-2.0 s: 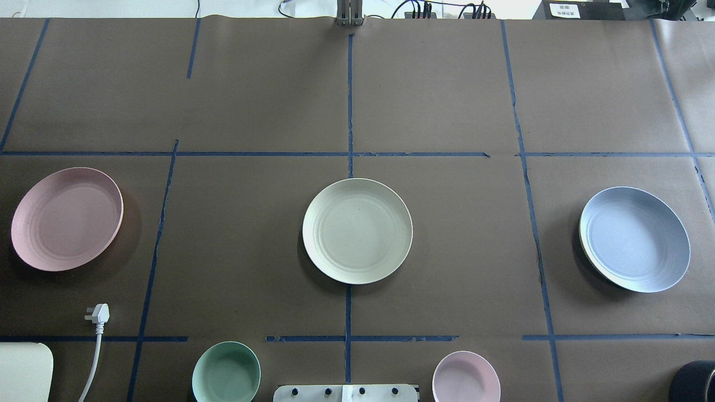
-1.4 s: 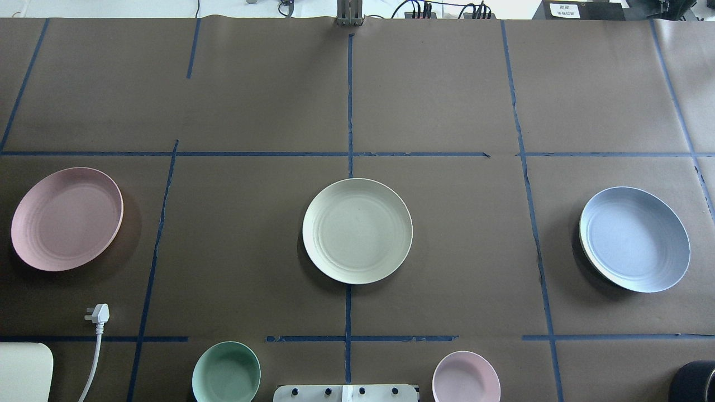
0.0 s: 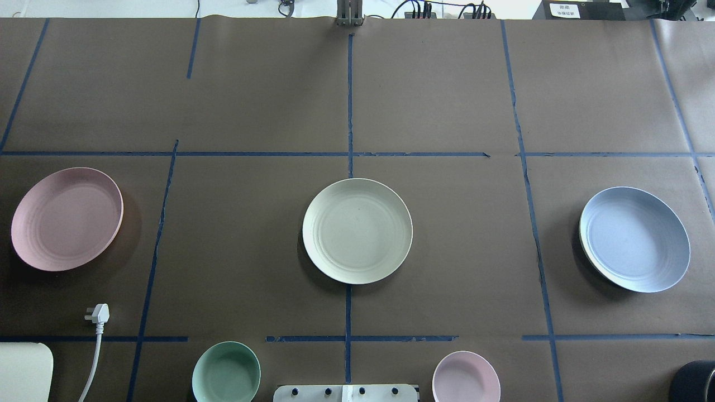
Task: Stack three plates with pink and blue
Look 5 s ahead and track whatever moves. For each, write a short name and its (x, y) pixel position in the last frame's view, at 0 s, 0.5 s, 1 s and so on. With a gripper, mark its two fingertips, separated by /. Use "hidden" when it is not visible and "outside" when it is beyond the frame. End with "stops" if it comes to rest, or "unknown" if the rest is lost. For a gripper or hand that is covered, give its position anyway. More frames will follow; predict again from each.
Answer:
pink plate: (67, 219) (67, 219) (67, 219) (67, 219) (86, 213) (246, 213) (346, 223) (359, 235) stops
robot's left gripper: outside outside/(24, 208) (2, 217)/(34, 217) (17, 219)/(38, 219) (56, 202)/(57, 202) (212, 200)/(213, 199) (302, 232)/(303, 232) (305, 236)/(310, 235) (258, 215)/(291, 206) (209, 202)/(245, 194) (206, 202)/(242, 194)
robot's right gripper: outside outside outside outside outside outside outside outside (678, 201)/(709, 195) (637, 214)/(666, 214) (649, 232)/(676, 232)

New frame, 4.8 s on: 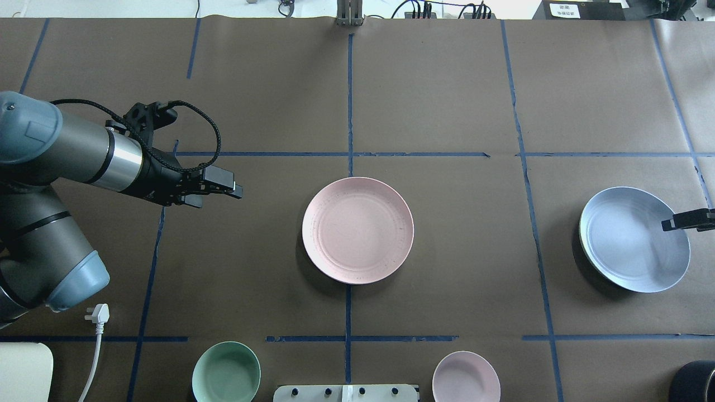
blue plate: (635, 239) (635, 239) (566, 231) (486, 222) (408, 214) (373, 230) (362, 235) (359, 228) stops
robot's left gripper: (206, 202)/(242, 194) (205, 202)/(241, 194) (202, 201)/(238, 192) (181, 199)/(216, 190) (180, 199)/(215, 190) (181, 200)/(217, 190) (182, 200)/(217, 190) (182, 200)/(217, 190) (182, 200)/(217, 190) (157, 197)/(192, 193) (40, 182)/(75, 193)
robot's right gripper: (646, 228)/(675, 228) (653, 235)/(667, 235) (651, 232)/(653, 232) (581, 205)/(583, 205) (460, 218)/(461, 218) (408, 240)/(410, 241) (409, 241)/(410, 242) (407, 238)/(408, 239) (400, 232)/(411, 236) (429, 205)/(464, 219) (559, 186)/(595, 188)

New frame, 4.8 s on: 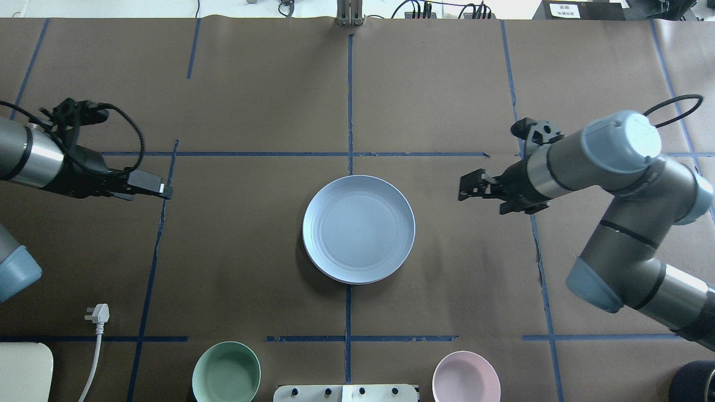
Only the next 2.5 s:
robot's left gripper: (91, 190)/(126, 195) outside outside outside outside outside
robot's right gripper: (503, 192)/(539, 199) (646, 182)/(681, 177) outside outside outside outside

